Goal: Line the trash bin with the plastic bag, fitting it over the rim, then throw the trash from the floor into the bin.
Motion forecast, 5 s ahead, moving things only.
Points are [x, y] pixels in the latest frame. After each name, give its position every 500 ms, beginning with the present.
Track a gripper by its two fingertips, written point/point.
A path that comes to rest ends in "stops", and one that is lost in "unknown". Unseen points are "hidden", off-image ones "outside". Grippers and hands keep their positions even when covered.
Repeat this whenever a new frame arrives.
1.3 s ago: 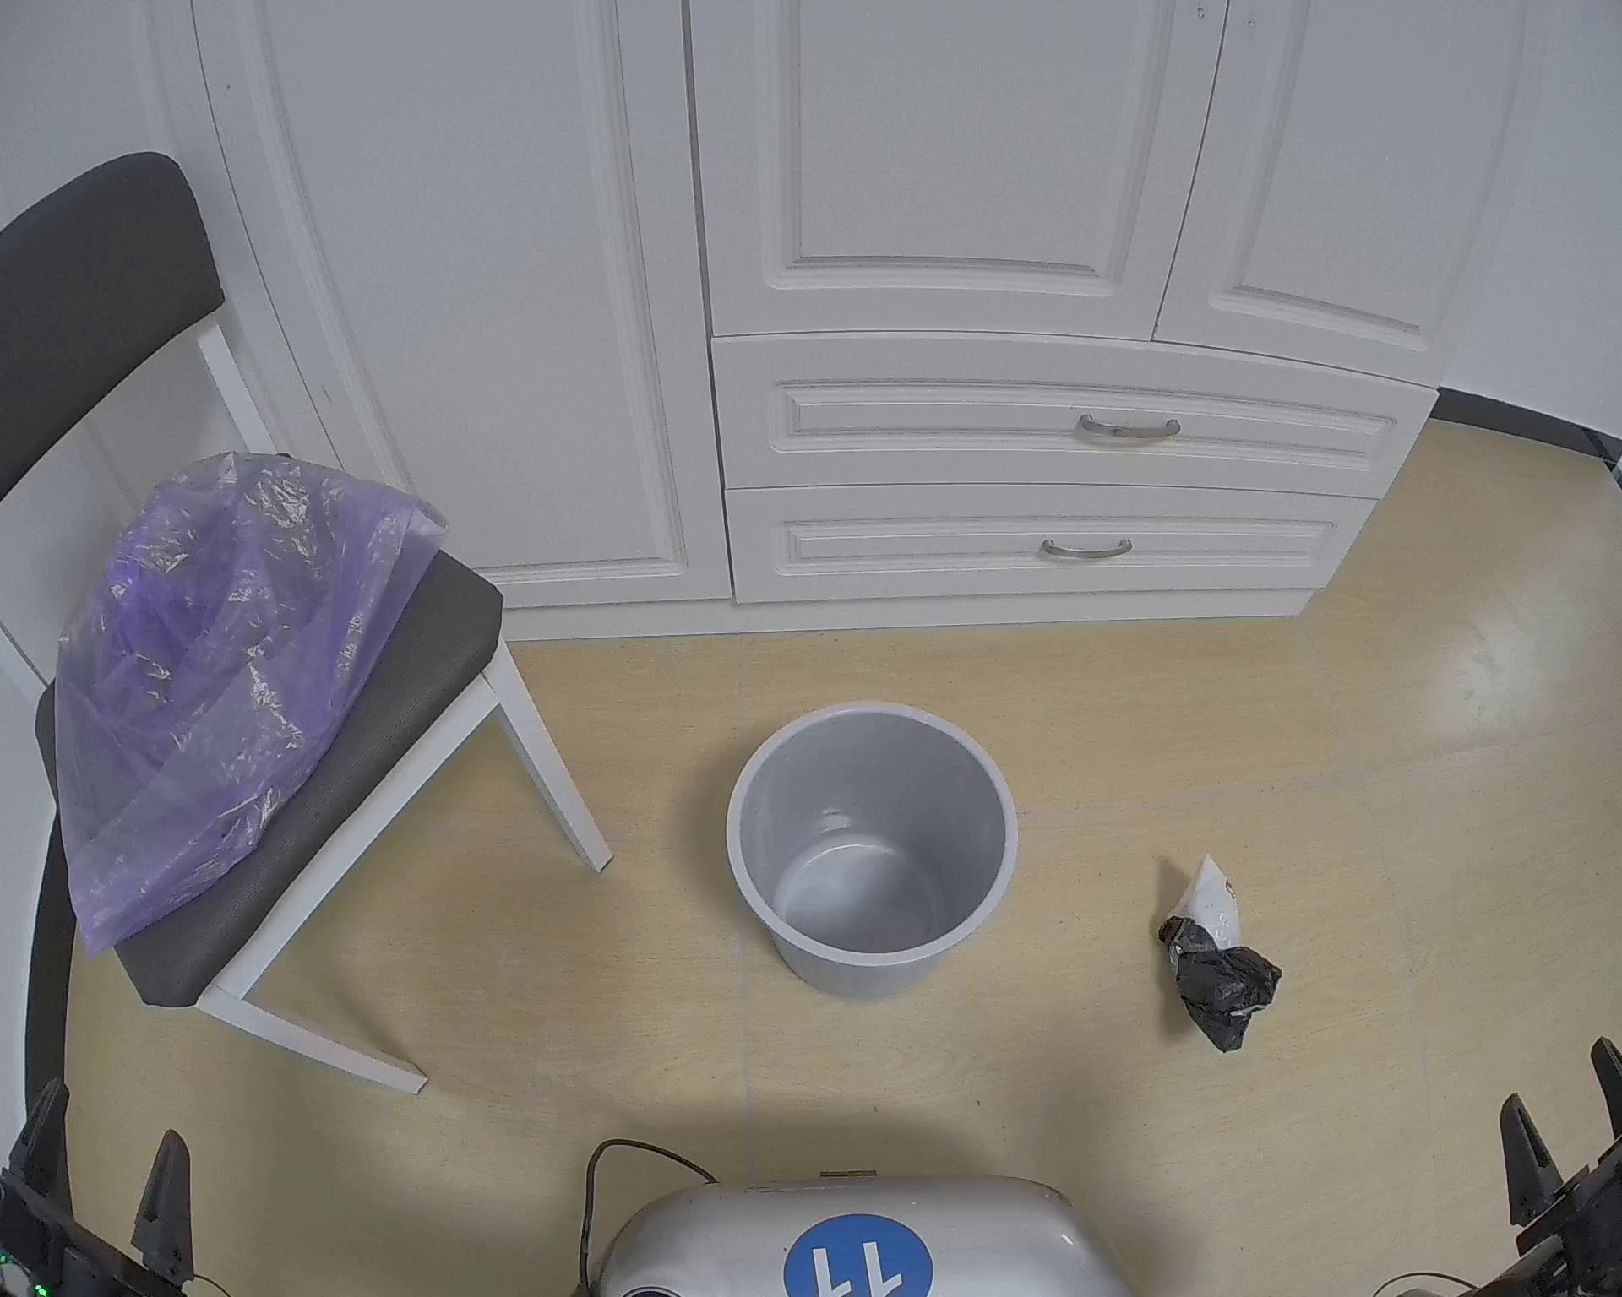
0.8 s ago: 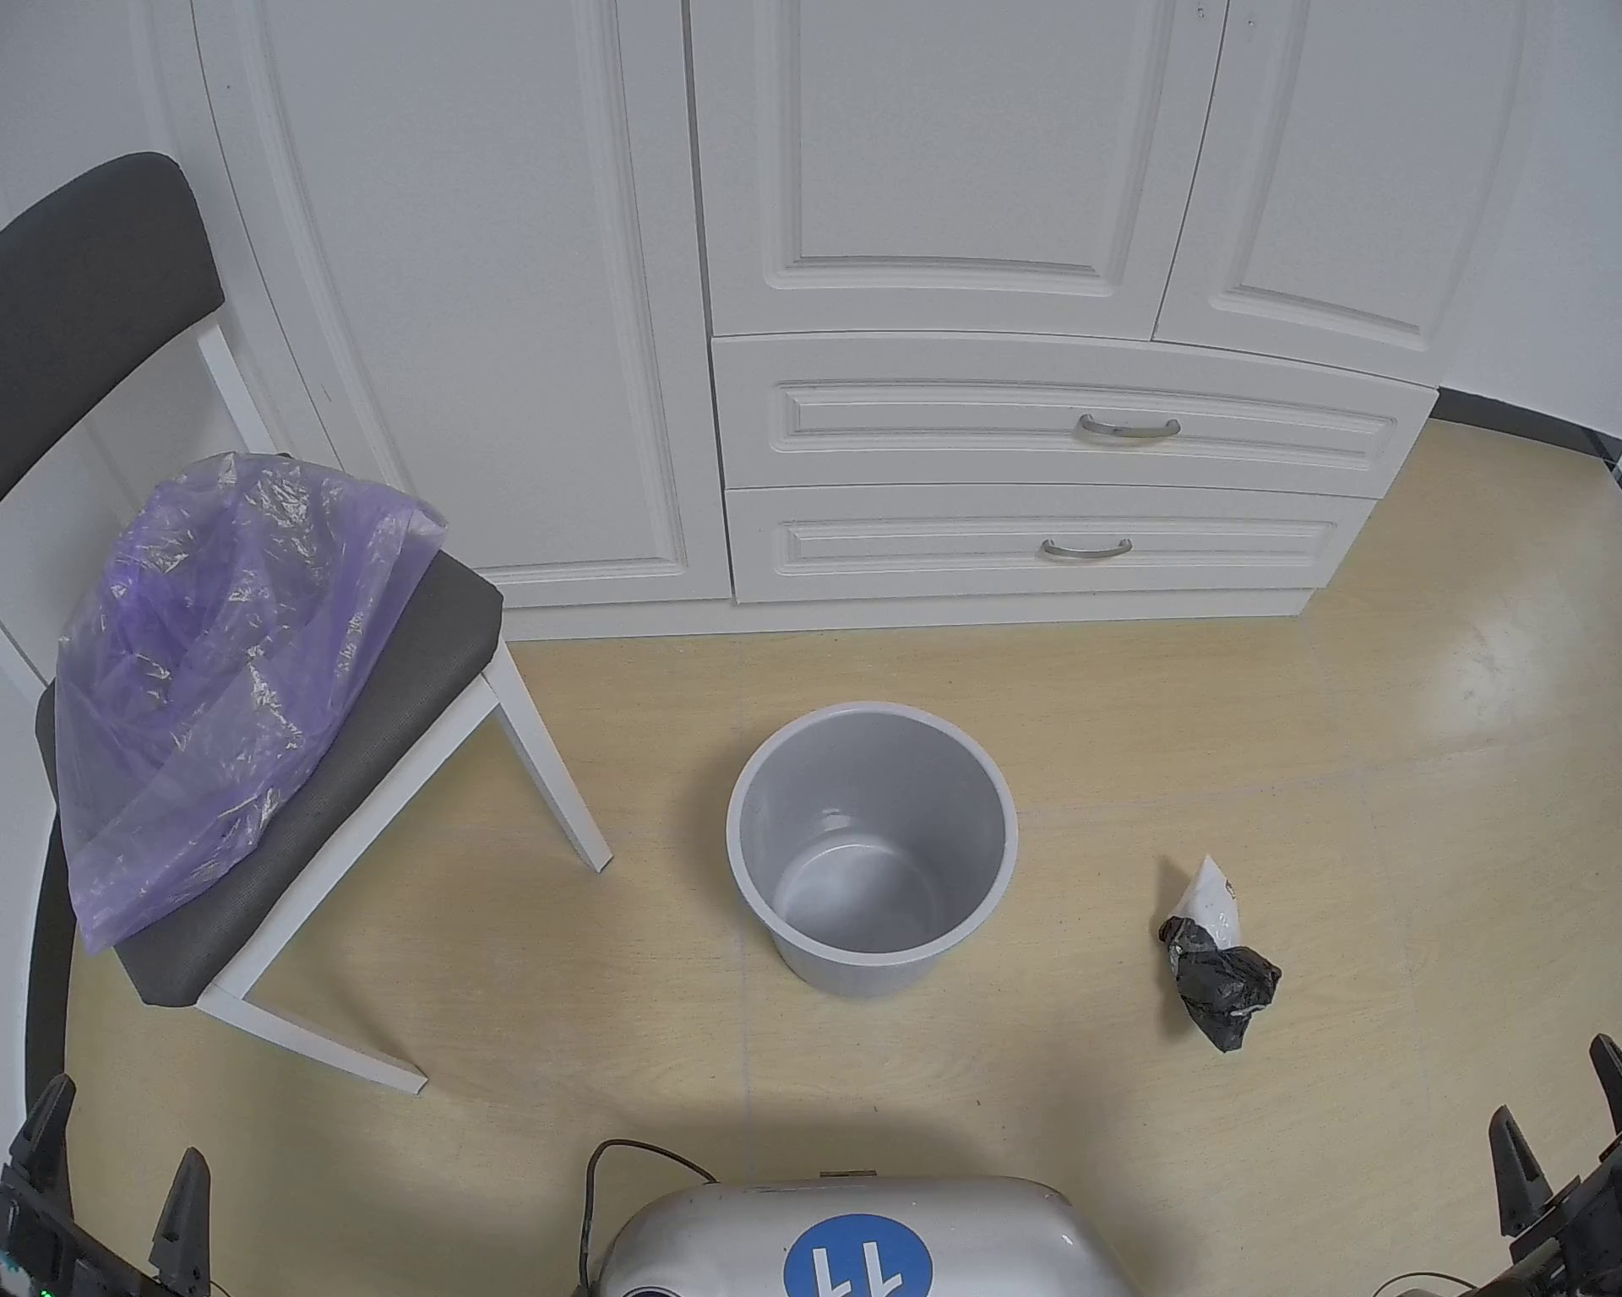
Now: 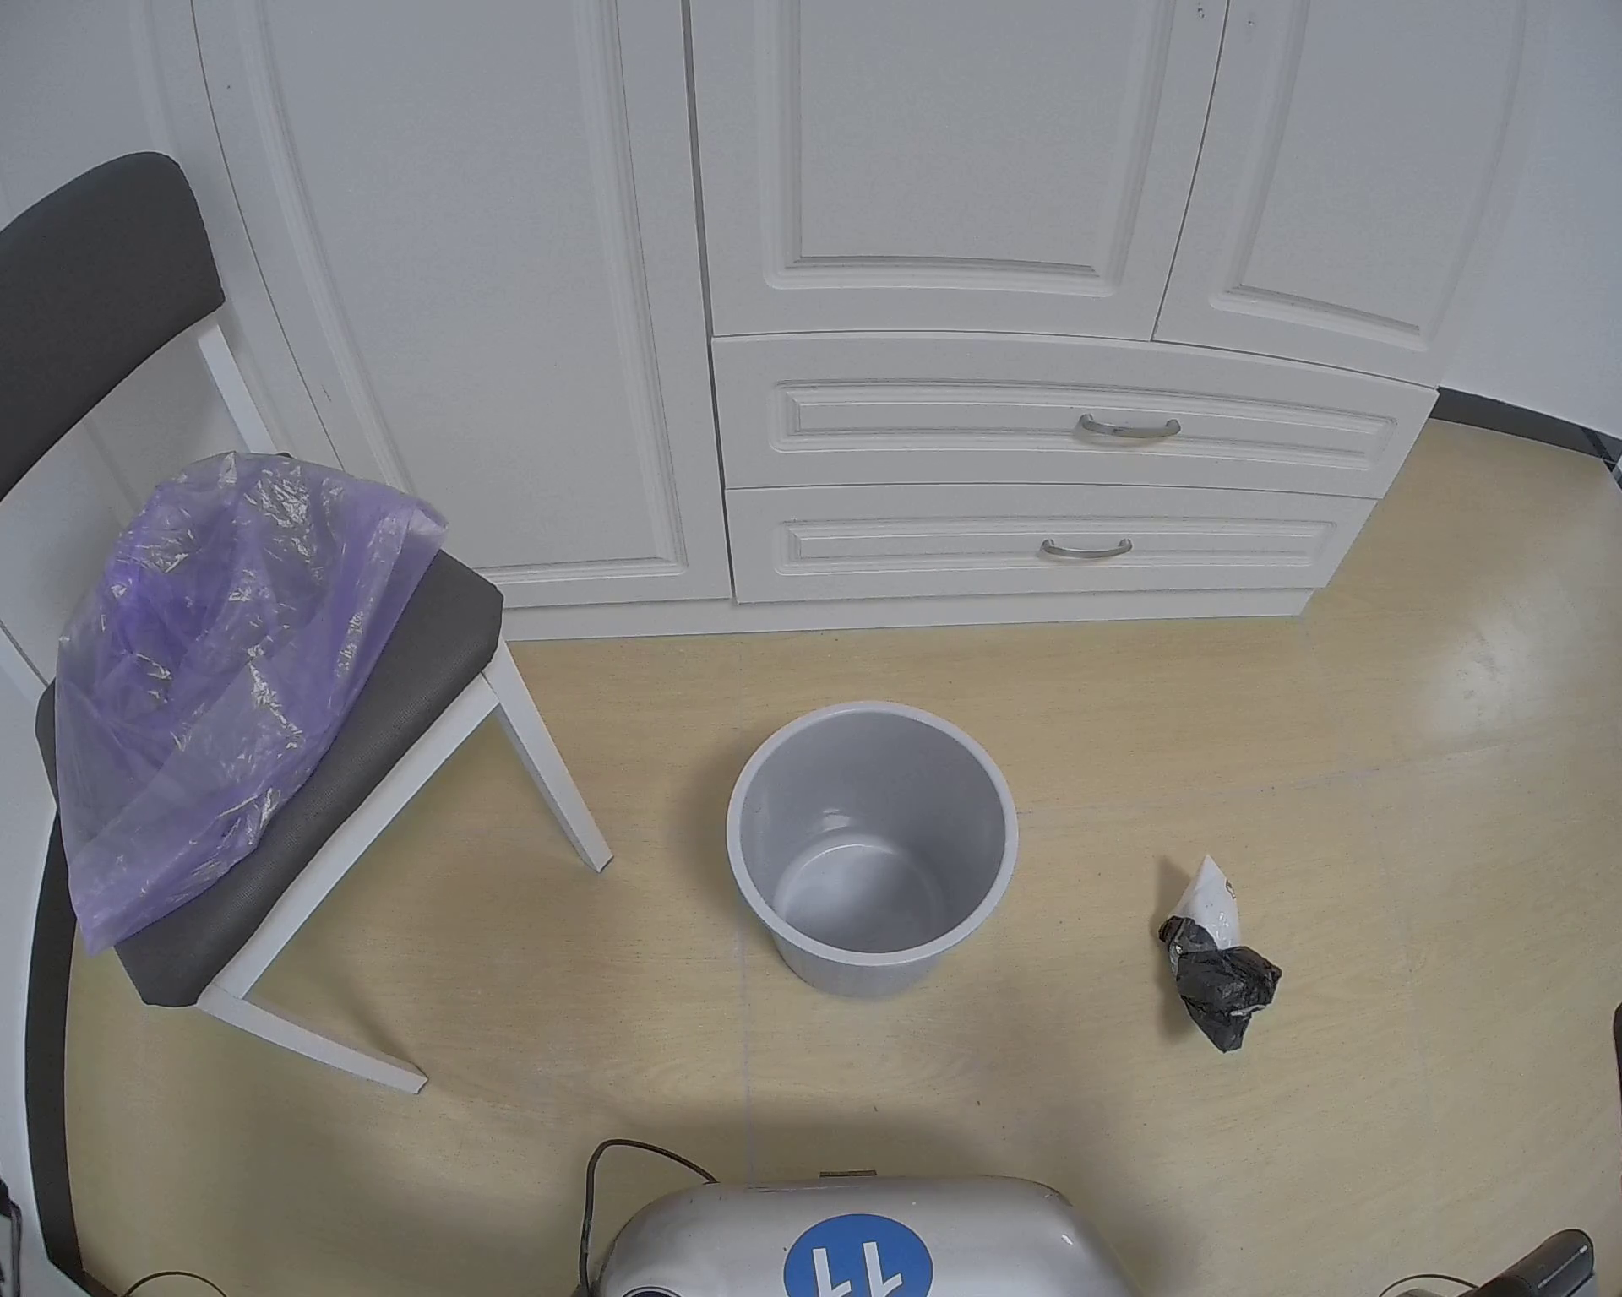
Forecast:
robot's left gripper: outside outside/[17, 758] outside/[77, 925] [3, 929]/[111, 990] outside/[99, 958] outside/[65, 886] outside/[76, 860] [19, 869]/[112, 888] [5, 823]/[99, 842] [11, 829]/[105, 847] [49, 831]/[54, 832]
robot's right gripper: outside outside [1534, 811]/outside [1480, 852]/[1573, 811] [1469, 838]/[1562, 800] [1467, 842]/[1561, 803] [1469, 843]/[1562, 804] [1475, 835]/[1568, 797] [1481, 809]/[1574, 774] [1472, 810]/[1565, 770] [1452, 828]/[1546, 780]

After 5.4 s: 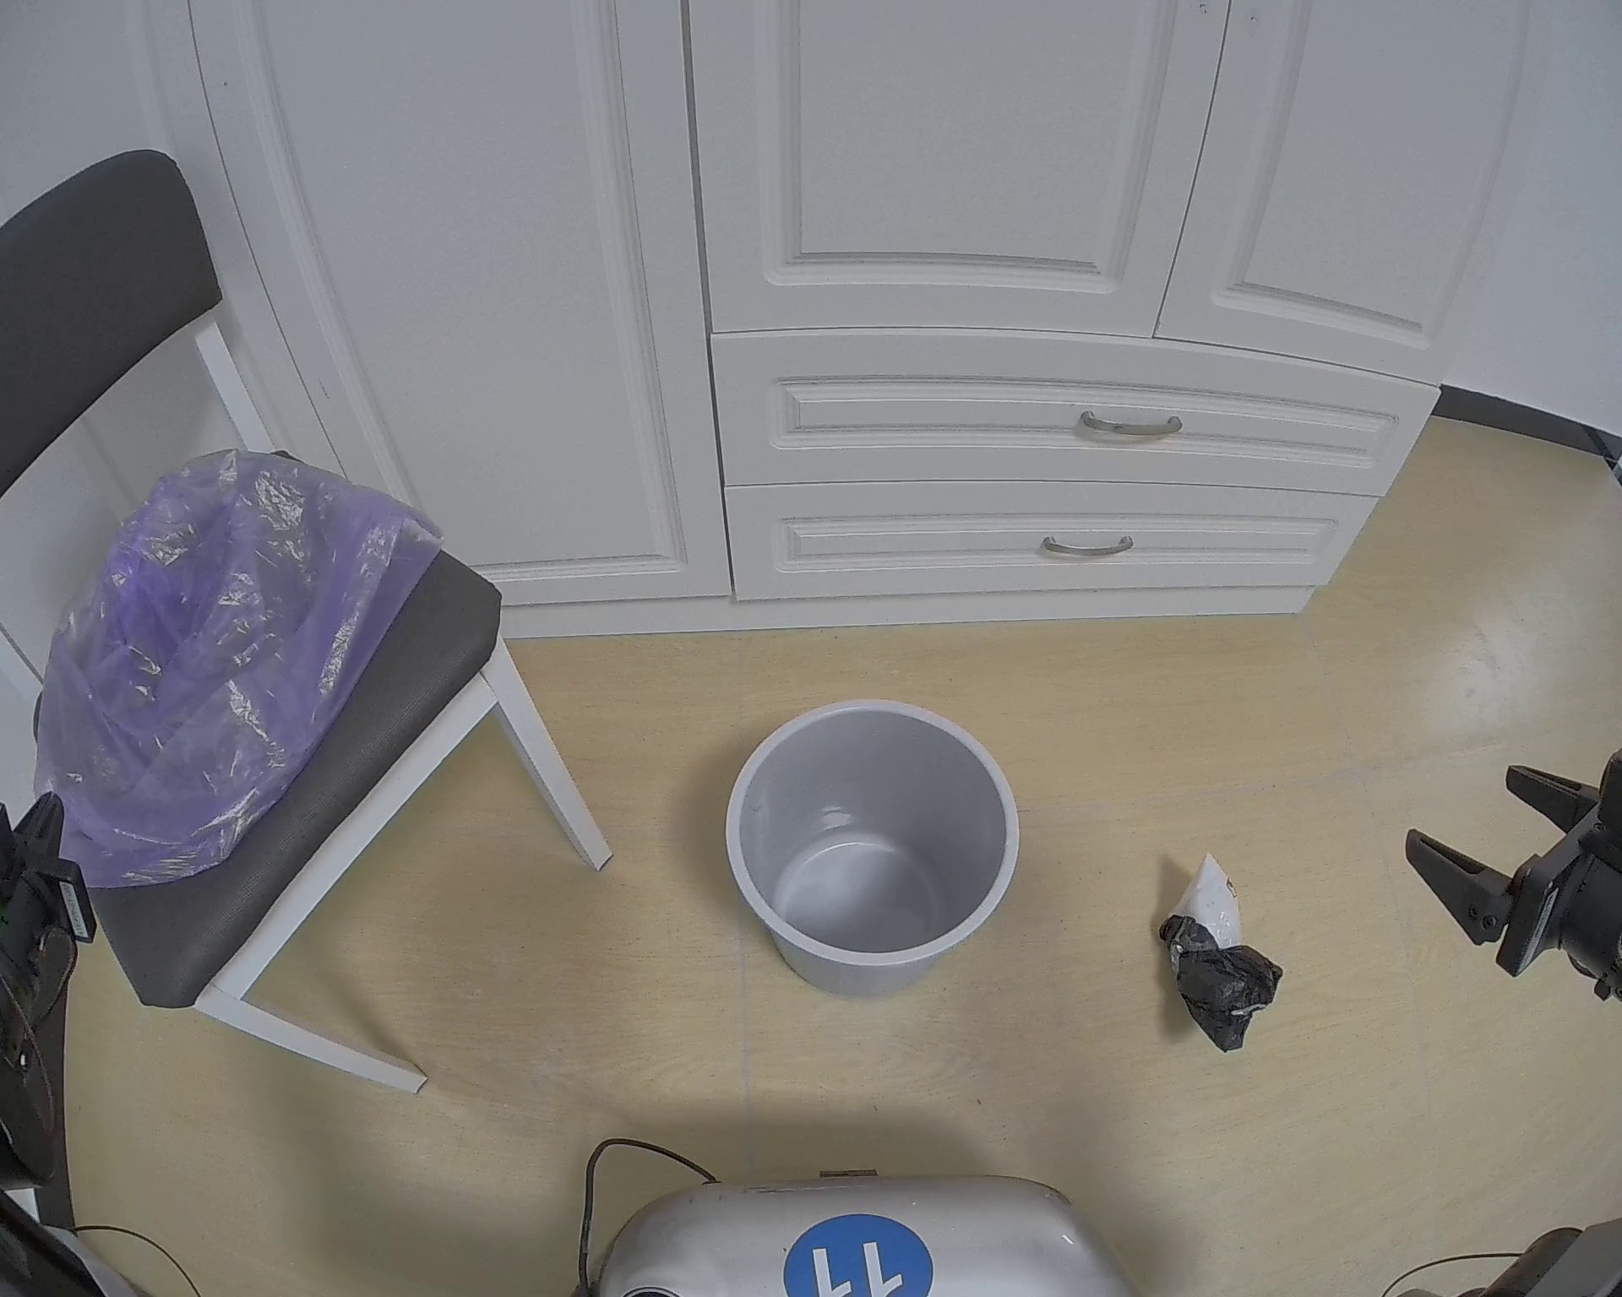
purple plastic bag: [218, 659] [273, 636] [327, 614] [395, 676] [484, 866] [481, 1034] [426, 1058] [418, 945] [438, 814] [449, 774] [438, 767]
robot's left gripper: [51, 806]/[56, 807] [149, 693]/[155, 695] [260, 523]/[267, 523] [319, 568]/[325, 570] [221, 864]/[221, 882] [137, 880]/[136, 900] [151, 719]/[150, 731] [213, 526]/[215, 529] [235, 429]/[237, 427] [247, 433]/[250, 431] [235, 421]/[237, 419]
robot's right gripper: [1414, 838]/[1509, 777] [1394, 756]/[1494, 716] [1295, 764]/[1407, 723] [1118, 799]/[1254, 737] [998, 909]/[1148, 816] [894, 1104]/[1044, 976] [916, 1183]/[1053, 1037] [921, 1217]/[1053, 1062] [810, 1215]/[957, 1096] [692, 1200]/[838, 1128] [629, 1039]/[778, 1027]

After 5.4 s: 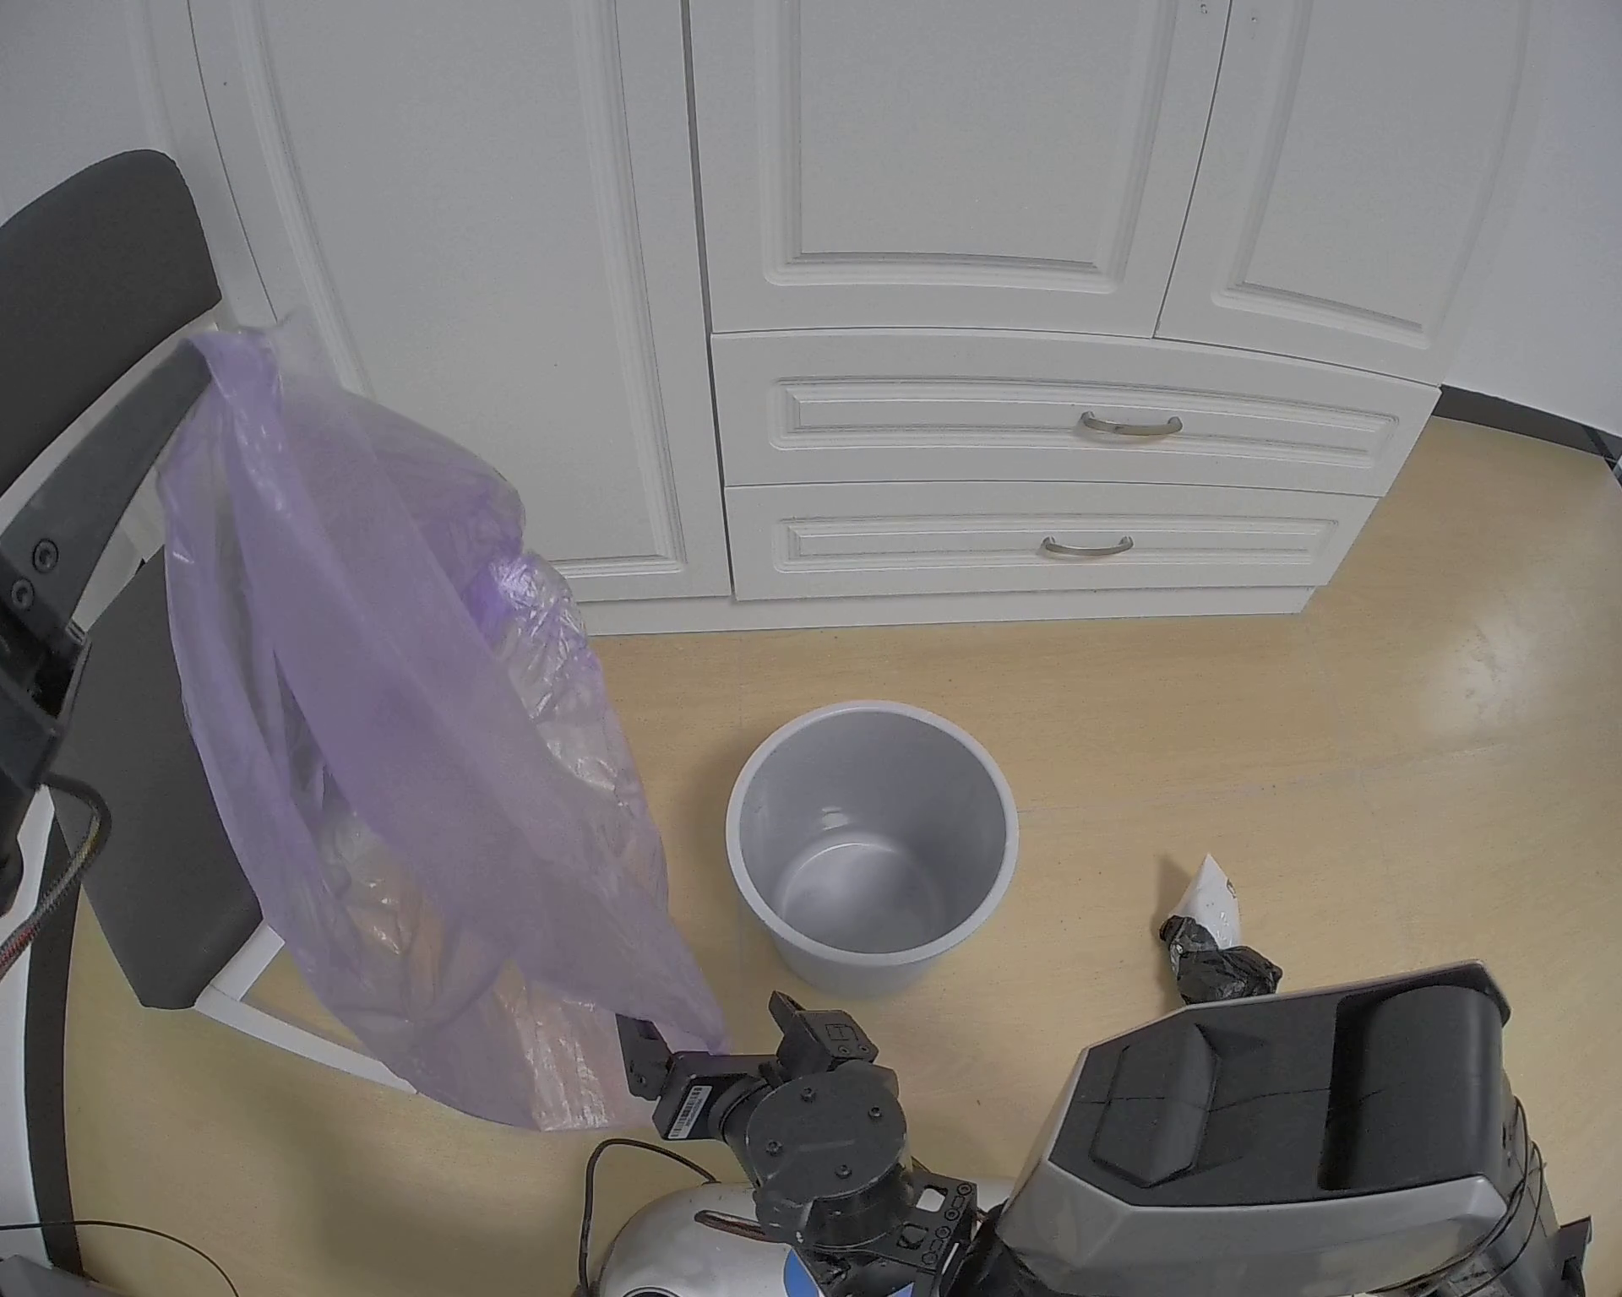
purple plastic bag: [421, 750] [413, 719] [405, 719] [427, 741] [522, 806] [782, 849] [888, 773] [879, 726] [876, 811] [880, 857] [884, 903]
robot's left gripper: [201, 360]/[202, 357] [181, 332]/[182, 328] [176, 322]/[177, 318] [186, 333]/[187, 329] [241, 401]/[243, 398] [393, 610]/[399, 610] [523, 654]/[530, 652] [533, 620]/[539, 617] [602, 805]/[609, 804] [624, 819]/[631, 819] [734, 835]/[742, 836]
robot's right gripper: [627, 994]/[771, 999] [624, 957]/[766, 972] [627, 963]/[769, 978] [655, 973]/[738, 981] [777, 920]/[785, 919] [1111, 820]/[1118, 818] [1196, 645]/[1202, 645] [1159, 618]/[1164, 619] [1122, 826]/[1128, 824] [1091, 824]/[1098, 822] [1007, 852]/[1014, 848]

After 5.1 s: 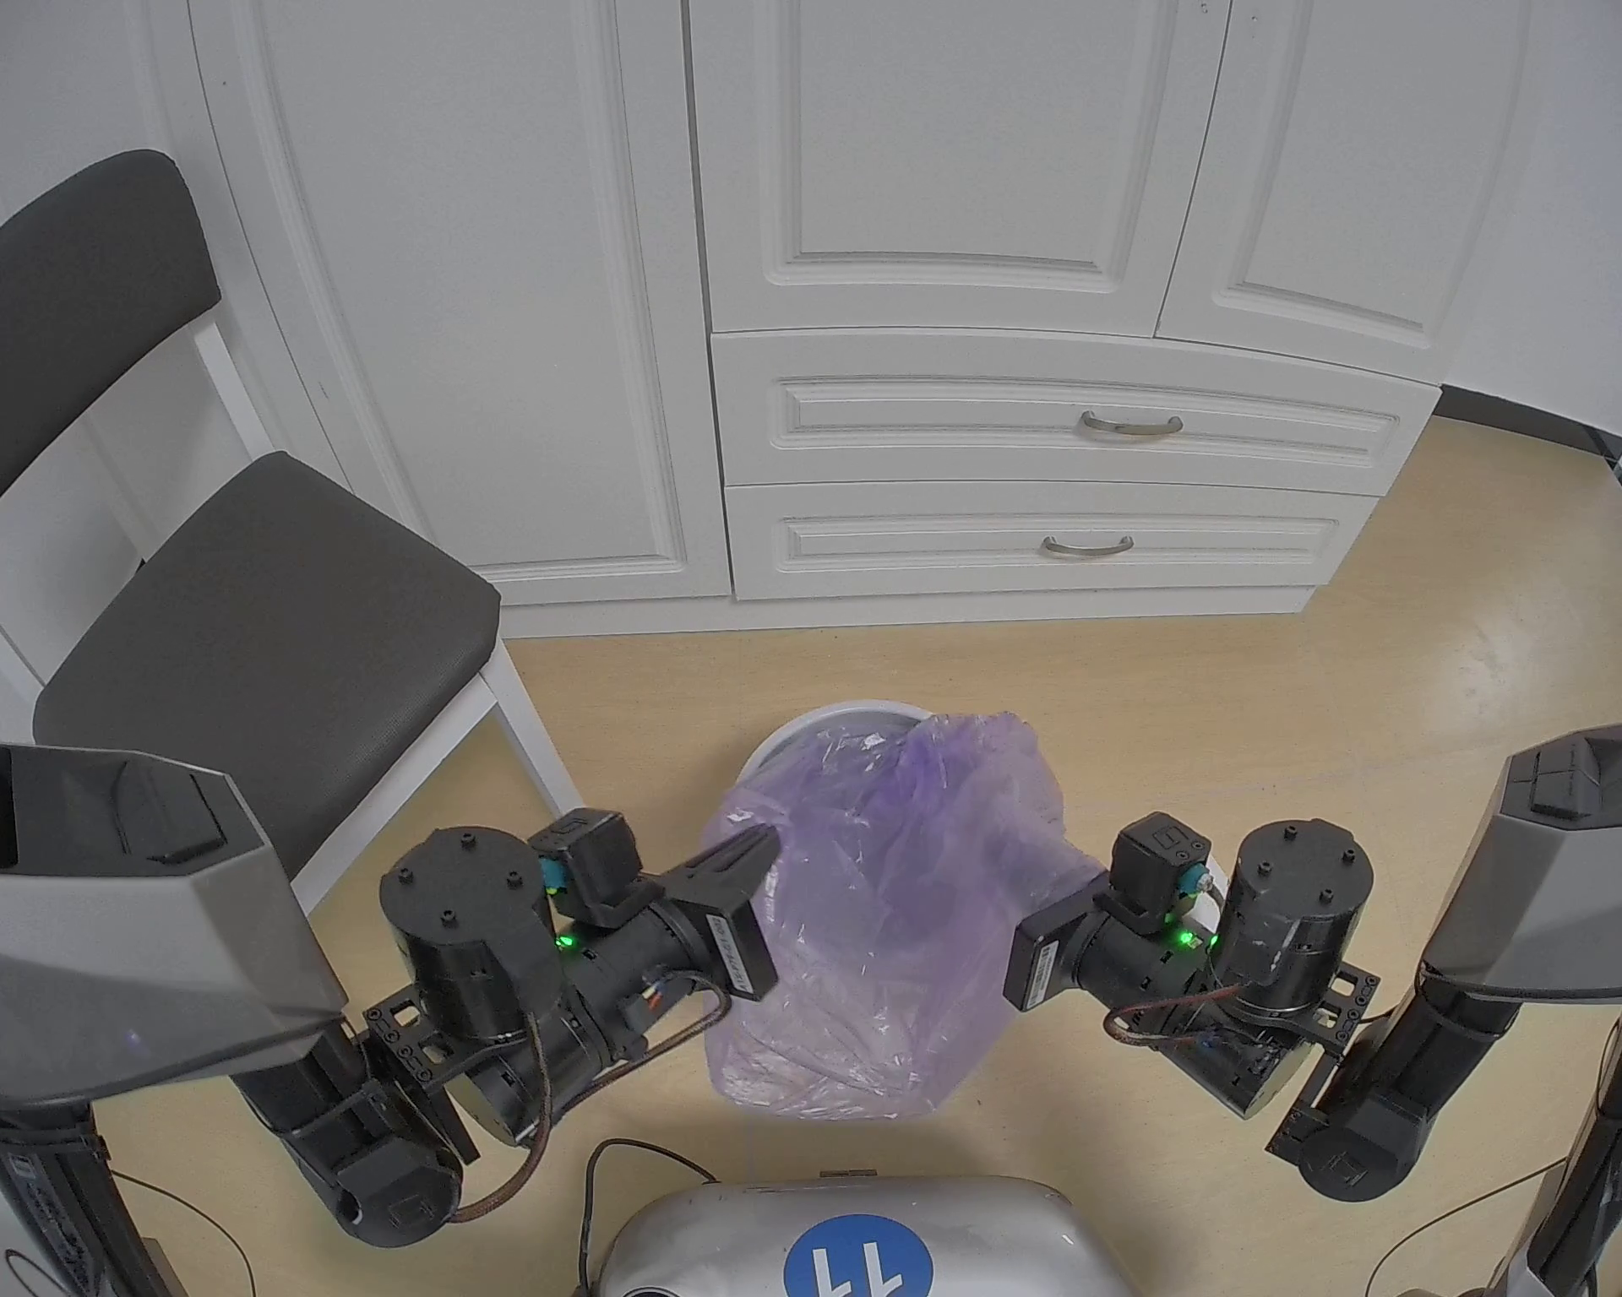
purple plastic bag: [884, 912] [868, 930] [852, 947] [843, 933] [835, 919] [833, 908] [836, 911] [836, 900] [836, 890] [836, 874] [853, 846]
robot's left gripper: [765, 841]/[773, 841] [853, 931]/[861, 933] [780, 927]/[921, 963] [802, 979]/[942, 1028] [807, 981]/[949, 1025] [854, 981]/[885, 990] [850, 967]/[858, 969] [842, 952]/[850, 954] [834, 930]/[843, 932] [843, 888]/[851, 889] [888, 841]/[897, 841]
robot's right gripper: [993, 845]/[1000, 842] [916, 818]/[923, 817] [922, 822]/[928, 821] [911, 811]/[917, 811] [899, 796]/[905, 798] [891, 790]/[897, 792] [865, 839]/[971, 852] [907, 901]/[1039, 876] [995, 877]/[1112, 832] [1014, 756]/[1138, 747] [993, 749]/[1119, 751]

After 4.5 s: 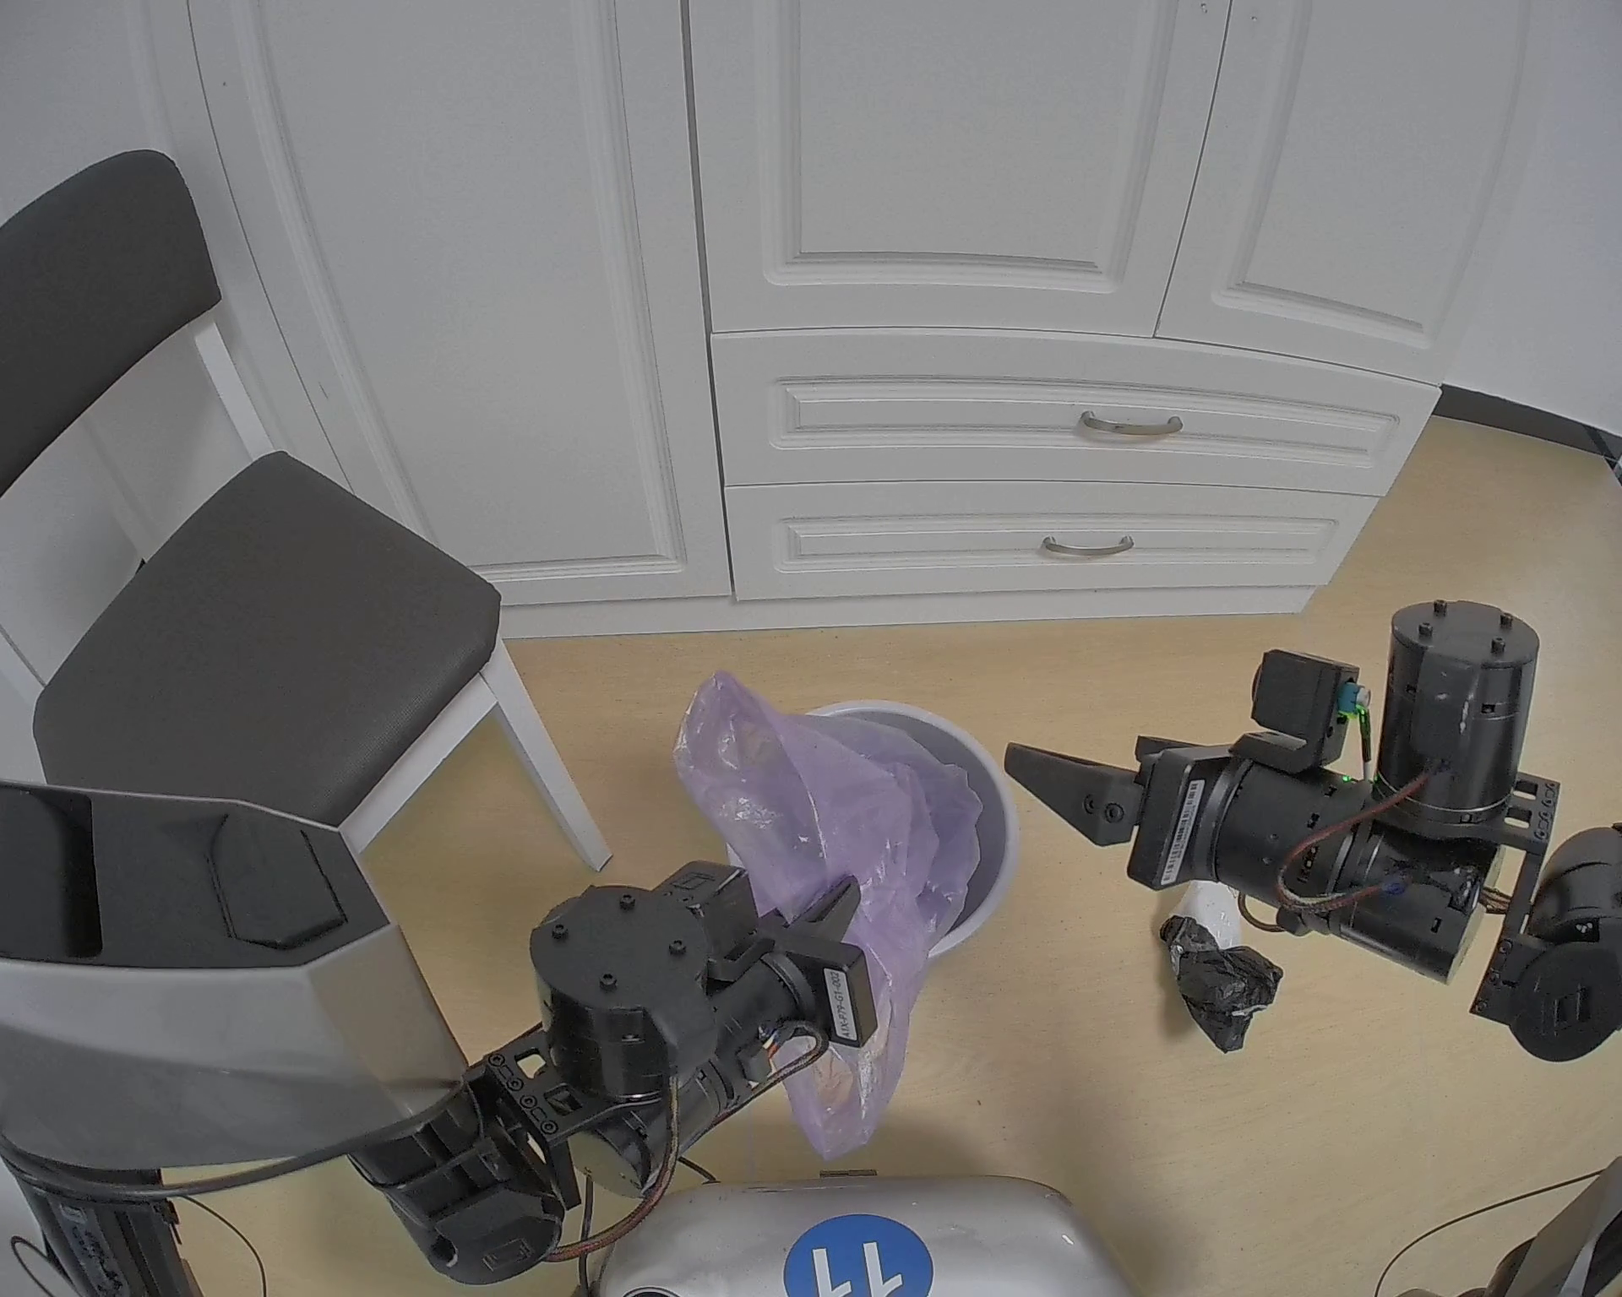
purple plastic bag: [836, 874] [853, 846] [866, 826] [862, 841] stops
robot's left gripper: [843, 888]/[851, 889] [888, 841]/[897, 841] [894, 751]/[901, 749] [873, 777]/[880, 774] [871, 811]/[884, 807] [782, 887]/[923, 894] [692, 856]/[836, 888] [675, 841]/[819, 870] [681, 844]/[822, 871] [678, 844]/[805, 840] [727, 824]/[852, 818]
robot's right gripper: [1014, 756]/[1138, 747] [993, 749]/[1119, 751] [1002, 716]/[1124, 733] [979, 733]/[1103, 750] [973, 760]/[1096, 773] [987, 818]/[1111, 810] [961, 845]/[1080, 840] [992, 817]/[1023, 823] [984, 791]/[989, 793] [986, 755]/[993, 756] [944, 802]/[951, 803]

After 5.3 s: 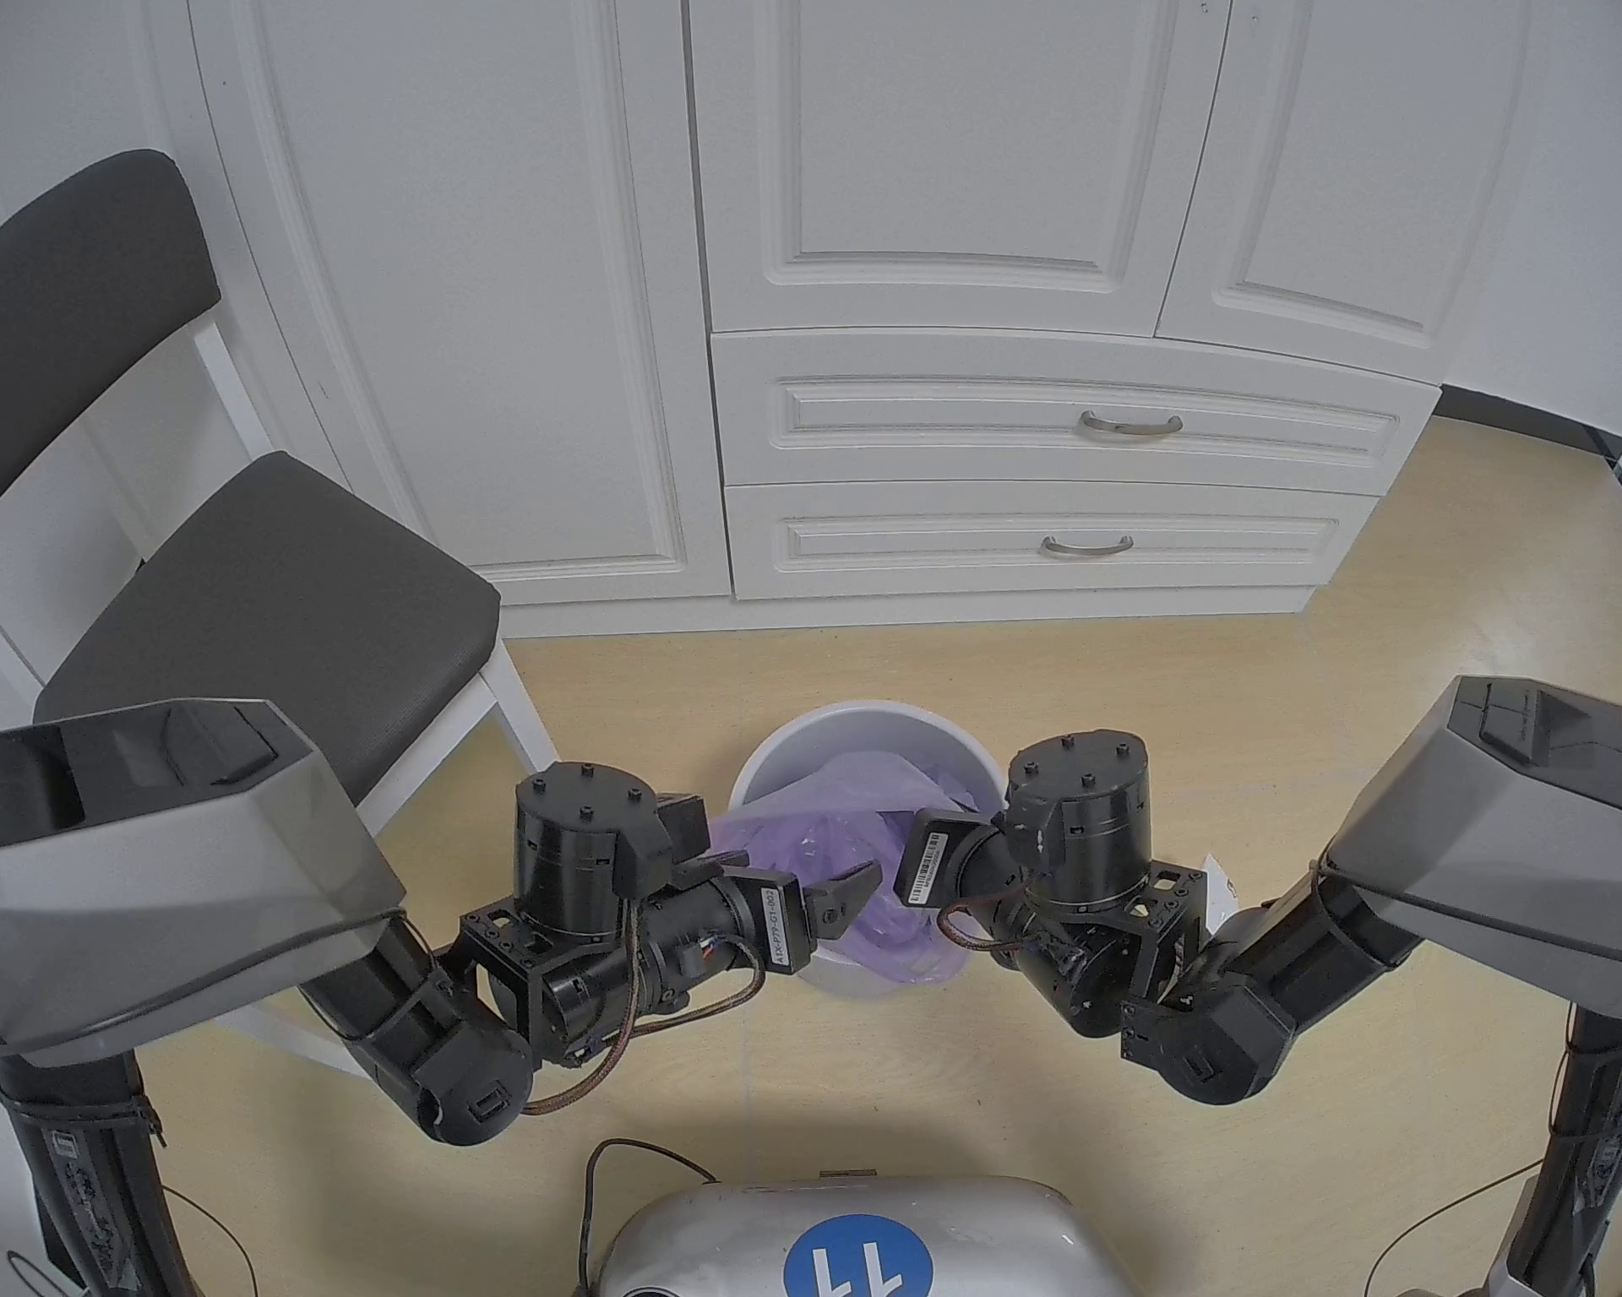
purple plastic bag: [859, 856] [859, 856] [858, 853] [853, 849] [850, 842] [855, 839] [866, 836] [870, 829] [874, 823] [871, 835] [867, 849]
robot's left gripper: [745, 862]/[873, 873] [759, 859]/[886, 850] [775, 818]/[892, 775] [731, 826]/[847, 793] [756, 782]/[762, 780] [737, 835]/[743, 835] [688, 841]/[695, 842] [653, 824]/[660, 825] [674, 787]/[681, 787] [686, 766]/[692, 766] [673, 833]/[680, 834]
robot's right gripper: [934, 806]/[941, 806] [931, 803]/[938, 803] [914, 811]/[921, 812] [913, 805]/[920, 806] [924, 803]/[931, 804] [1015, 750]/[1021, 751] [1102, 767]/[1108, 767] [1121, 747]/[1127, 747] [1073, 723]/[1078, 724] [1051, 723]/[1056, 725] [1080, 806]/[1086, 806]

